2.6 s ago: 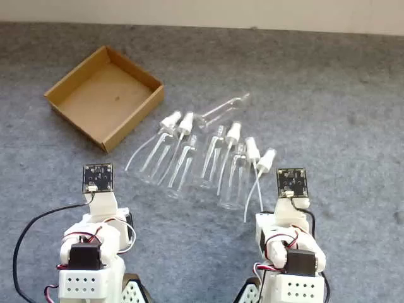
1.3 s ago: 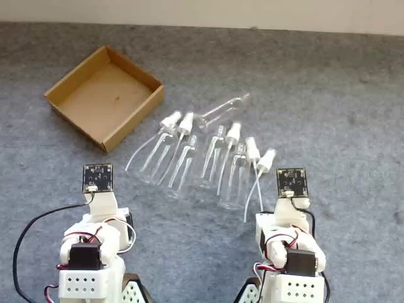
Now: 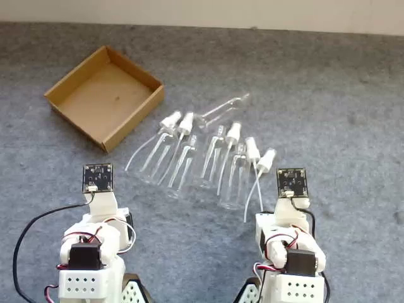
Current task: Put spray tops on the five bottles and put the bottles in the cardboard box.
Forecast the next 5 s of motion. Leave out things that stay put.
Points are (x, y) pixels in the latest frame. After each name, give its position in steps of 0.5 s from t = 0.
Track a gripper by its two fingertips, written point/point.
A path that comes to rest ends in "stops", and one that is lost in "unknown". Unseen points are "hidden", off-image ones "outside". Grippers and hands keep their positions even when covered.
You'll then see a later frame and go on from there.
left gripper: (105, 213)/(110, 213) (105, 213)/(110, 213) (105, 213)/(110, 213) (105, 213)/(110, 213) (105, 198)/(113, 197) (75, 178)/(84, 176) (32, 187)/(40, 184) (30, 199)/(43, 195) (30, 200)/(50, 200) (59, 175)/(85, 186) (104, 154)/(129, 169)

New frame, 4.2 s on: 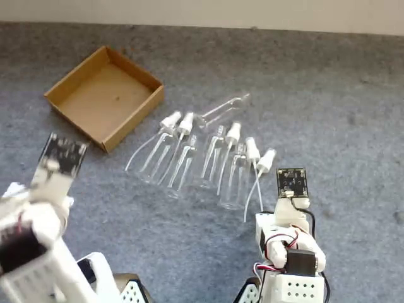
clear plastic bottle: (158, 155) (158, 155) (158, 155) (158, 156) (159, 156) (159, 156) (161, 151) (170, 137) (171, 142) (164, 164) (167, 169)
left gripper: (30, 194)/(56, 198) (79, 162)/(104, 179) (120, 148)/(146, 162) (146, 143)/(171, 156) (147, 149)/(173, 162) (149, 150)/(174, 164) (153, 147)/(173, 159) (162, 131)/(187, 146) (160, 133)/(190, 154) (152, 154)/(184, 174) (153, 150)/(189, 171)

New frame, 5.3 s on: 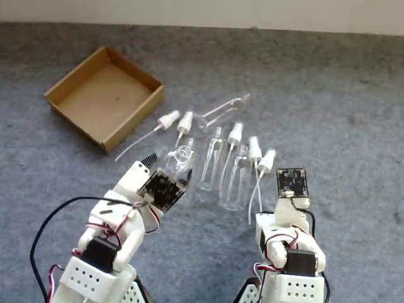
clear plastic bottle: (170, 169) (169, 169) (169, 169) (174, 174) (188, 181) stops
left gripper: (156, 152)/(192, 169) (155, 151)/(193, 166) (154, 152)/(193, 165) (163, 158)/(201, 173) (175, 164)/(212, 182) (177, 166)/(215, 184) stops
right gripper: (273, 214)/(278, 214) (273, 214)/(278, 214) (266, 201)/(271, 201) (269, 181)/(274, 181) (284, 178)/(289, 177) (282, 171)/(292, 171) (276, 163)/(292, 164) (268, 160)/(288, 164) (259, 161)/(281, 166) (257, 165)/(275, 169) (263, 165)/(278, 169)

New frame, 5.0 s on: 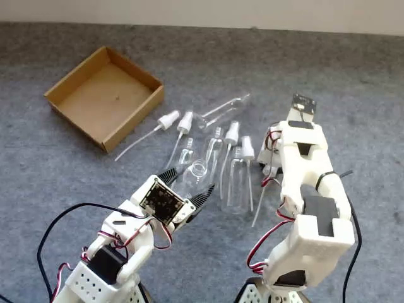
clear plastic bottle: (190, 182) (206, 203) (214, 214) (213, 213) (214, 214) (215, 215) (215, 215) (215, 214) (214, 214) (212, 210) (210, 202)
white spray top with tube: (267, 181) (273, 155) (267, 138) (265, 142) (262, 141) (259, 141) (256, 140) (253, 141) (249, 142) (245, 144) (242, 149)
left gripper: (177, 167)/(215, 184) (196, 184)/(232, 207) (206, 195)/(238, 222) (204, 197)/(239, 220) (205, 198)/(240, 222) (206, 199)/(242, 223) (206, 200)/(242, 223) (206, 199)/(242, 222) (205, 198)/(241, 221) (204, 194)/(240, 216) (202, 186)/(239, 207)
right gripper: (263, 165)/(278, 169) (268, 131)/(285, 133) (258, 114)/(282, 115) (258, 117)/(283, 118) (256, 116)/(282, 118) (255, 115)/(282, 118) (252, 115)/(280, 118) (249, 116)/(276, 119) (245, 117)/(271, 120) (241, 119)/(266, 122) (237, 126)/(262, 128)

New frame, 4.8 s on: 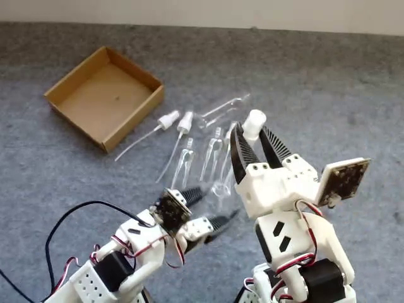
clear plastic bottle: (210, 204) (210, 199) (211, 196) (220, 187) (228, 177) (228, 177) (228, 175) (197, 136) (207, 110) (218, 99) (229, 107)
white spray top with tube: (243, 146) (241, 153) (241, 154) (241, 157) (242, 159) (243, 159) (244, 157) (206, 110) (215, 84) (222, 71) (233, 80)
left gripper: (203, 188)/(239, 210) (200, 182)/(239, 204) (201, 179)/(240, 202) (210, 169)/(245, 193) (218, 160)/(251, 184) (218, 159)/(251, 184) (217, 158)/(250, 182) (183, 119)/(226, 130) (194, 99)/(233, 106) (203, 87)/(243, 90) (216, 93)/(255, 98)
right gripper: (238, 122)/(263, 125) (236, 130)/(260, 133) (236, 131)/(260, 133) (236, 136)/(260, 137) (236, 141)/(261, 141) (236, 145)/(264, 142) (235, 146)/(275, 131) (236, 151)/(267, 140) (232, 157)/(242, 154) (224, 153)/(229, 152) (221, 153)/(226, 152)

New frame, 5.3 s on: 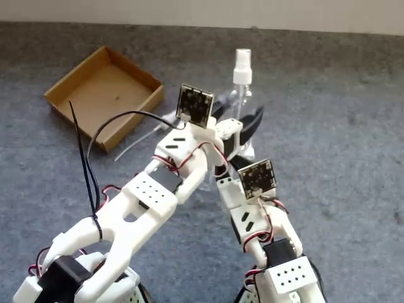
clear plastic bottle: (237, 114) (231, 116) (198, 103) (166, 90) (130, 64) (112, 50) (105, 45) (103, 47) (100, 51) (103, 53) (106, 54)
white spray top with tube: (241, 87) (234, 89) (193, 77) (152, 65) (117, 40) (100, 28) (93, 26) (92, 28) (89, 32) (94, 34) (98, 35)
left gripper: (225, 100)/(263, 105) (218, 102)/(256, 108) (180, 92)/(220, 93) (143, 81)/(185, 78) (110, 60)/(145, 56) (94, 48)/(124, 43) (89, 43)/(116, 38) (88, 45)/(114, 40) (86, 50)/(116, 47) (86, 52)/(127, 53) (87, 53)/(134, 56)

